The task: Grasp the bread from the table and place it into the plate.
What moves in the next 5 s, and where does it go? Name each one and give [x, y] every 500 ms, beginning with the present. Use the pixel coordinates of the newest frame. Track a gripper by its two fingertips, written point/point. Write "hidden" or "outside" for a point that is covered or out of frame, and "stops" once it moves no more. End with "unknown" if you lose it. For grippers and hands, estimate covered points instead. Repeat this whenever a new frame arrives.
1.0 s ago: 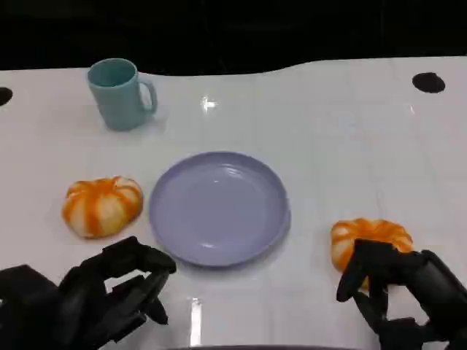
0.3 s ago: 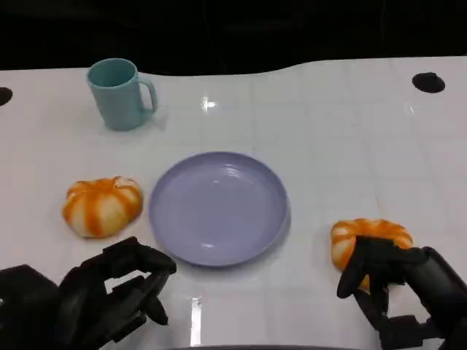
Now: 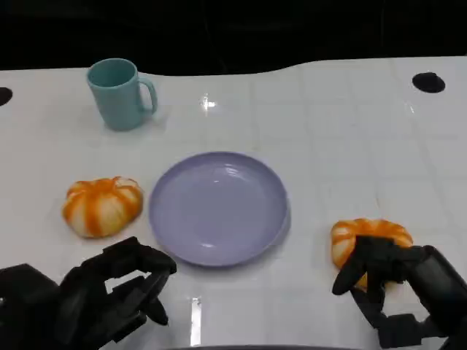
orange-striped bread bun: [371, 253] [371, 253] [371, 253] [371, 253] [362, 243] [342, 218] [322, 194] [287, 182] [245, 191] [226, 209] [217, 224]
left gripper: [166, 272]/[174, 268] [166, 271]/[174, 268] [169, 271]/[177, 268] [170, 271]/[178, 268] [172, 271]/[180, 268] [173, 272]/[181, 268] [173, 272]/[181, 268] [174, 273]/[182, 270] stops
right gripper: [351, 288]/[335, 292] [350, 292]/[325, 236] [382, 305]/[339, 221] [377, 297]/[333, 225] [364, 280]/[325, 224] [337, 254]/[307, 206] [310, 228]/[289, 189] [272, 215]/[256, 182] [235, 223]/[211, 187] [225, 229]/[193, 180] [239, 239]/[210, 185]

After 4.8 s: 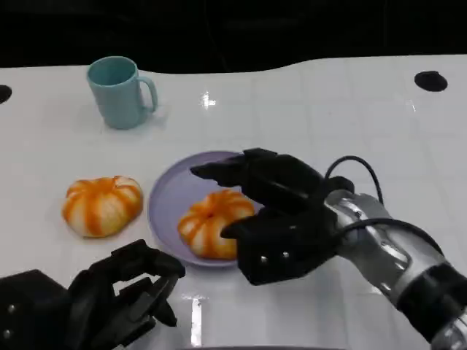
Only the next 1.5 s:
right gripper: [222, 233]/[191, 170] [264, 246]/[239, 209] [305, 259]/[287, 248] [331, 267]/[315, 271]

